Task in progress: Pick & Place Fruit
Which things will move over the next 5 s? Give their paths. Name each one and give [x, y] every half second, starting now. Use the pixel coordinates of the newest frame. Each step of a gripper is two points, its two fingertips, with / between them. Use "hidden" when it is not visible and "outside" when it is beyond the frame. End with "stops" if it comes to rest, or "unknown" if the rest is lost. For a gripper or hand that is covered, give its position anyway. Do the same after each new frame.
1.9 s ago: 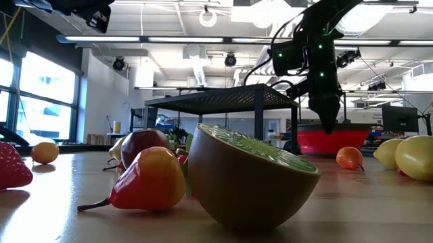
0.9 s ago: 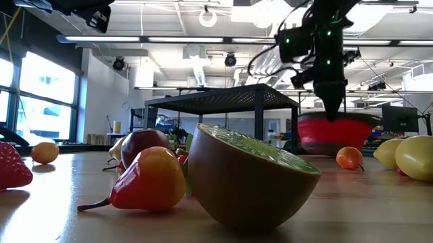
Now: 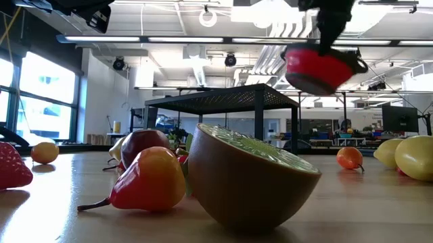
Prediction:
red and black colander: [322, 69] [280, 59] [252, 55] [242, 55] [239, 63] [241, 72] stops
robot's right gripper: [322, 56]/[322, 56] [284, 47]/[284, 46] [272, 39]/[272, 39] [263, 45]/[263, 45] [259, 48]/[258, 48] [260, 62]/[260, 61] [262, 62]/[257, 59] [269, 40]/[263, 37] [298, 2]/[298, 2] [330, 27]/[330, 27] [366, 58]/[366, 58]

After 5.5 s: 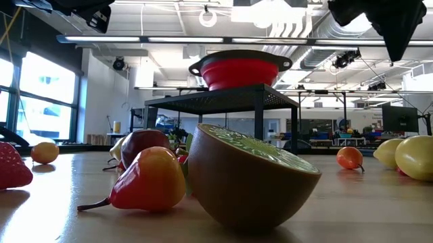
yellow lemon: [395, 154] [395, 154] [395, 154] [395, 154] [395, 154] [395, 154] [395, 154] [394, 154] [391, 146] [367, 107] [320, 35]
robot's left gripper: outside outside [112, 2]/[111, 1] stops
robot's right gripper: [396, 63]/[396, 63] [374, 66]/[384, 67] [365, 64]/[387, 68] [382, 115]/[406, 116] [383, 143]/[409, 144] [383, 157]/[410, 160] [383, 158]/[410, 161] [387, 158]/[406, 161] [387, 157]/[405, 159] [360, 112]/[376, 120] [310, 26]/[320, 46]

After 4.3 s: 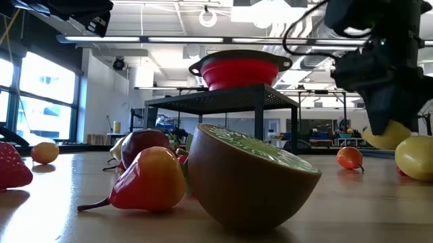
yellow lemon: [386, 134] [339, 65] [311, 20] hidden hidden [237, 15] hidden hidden hidden hidden hidden
robot's right gripper: [376, 137]/[392, 141] [330, 63]/[344, 77] outside/[300, 10] outside outside [231, 22]/[239, 32] [229, 64]/[237, 71] [236, 74]/[243, 78] [236, 77]/[243, 81] [238, 53]/[244, 59] [255, 26]/[256, 30]

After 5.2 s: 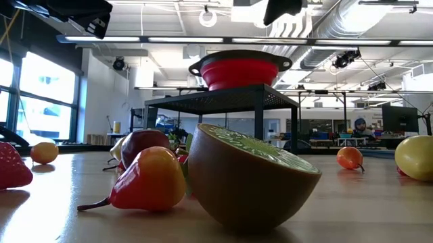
robot's right gripper: [265, 22]/[266, 24] [288, 9]/[288, 10] [303, 28]/[303, 29] [332, 49]/[332, 50] [355, 71]/[356, 72] [347, 81]/[348, 82] [350, 93]/[355, 100] [339, 91]/[351, 105] [333, 95]/[356, 108] [338, 135]/[361, 140] [337, 159]/[358, 158]

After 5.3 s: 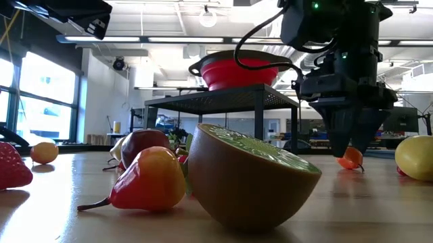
small orange-red pear: [350, 158] [350, 158] [350, 158] [350, 158] [350, 157] [344, 135] [318, 68] [292, 5] hidden hidden [236, 10]
robot's right gripper: [336, 158]/[357, 158] [331, 158]/[352, 157] [334, 172]/[353, 169] [342, 172]/[353, 171] [346, 171]/[355, 170] [338, 149]/[347, 150] [304, 69]/[313, 79] outside/[285, 14] outside outside outside/[233, 5]

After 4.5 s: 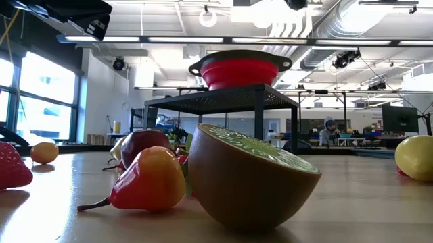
small orange-red pear: hidden [236, 10] [237, 37] hidden hidden hidden hidden hidden hidden hidden hidden
robot's left gripper: [110, 9]/[108, 8] [110, 9]/[108, 8] [110, 10]/[108, 8] [110, 10]/[108, 8] [110, 10]/[108, 8] [110, 10]/[108, 8] [110, 10]/[108, 8] [110, 10]/[108, 8] [108, 15]/[106, 14] [105, 23]/[103, 21] [105, 23]/[103, 22]
robot's right gripper: outside outside/[233, 5] [233, 58]/[239, 62] [239, 67]/[245, 70] [238, 65]/[245, 70] [238, 39]/[245, 45] [253, 27]/[254, 28] [260, 6]/[260, 7] outside [297, 5]/[297, 5] [358, 41]/[358, 41]

